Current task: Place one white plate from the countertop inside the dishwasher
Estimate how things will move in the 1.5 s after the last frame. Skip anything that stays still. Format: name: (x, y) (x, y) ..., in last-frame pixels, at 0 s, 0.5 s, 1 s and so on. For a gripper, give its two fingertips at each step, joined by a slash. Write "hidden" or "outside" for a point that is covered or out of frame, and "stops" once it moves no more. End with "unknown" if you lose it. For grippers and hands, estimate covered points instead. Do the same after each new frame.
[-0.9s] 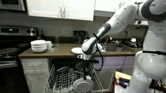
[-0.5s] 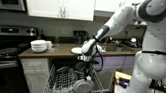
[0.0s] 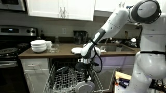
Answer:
white plate: (85, 88) (84, 88) (83, 90) (83, 92)
gripper: (86, 82)/(86, 82) (85, 82)/(85, 83) (83, 82)/(83, 83) (83, 81)/(83, 83)

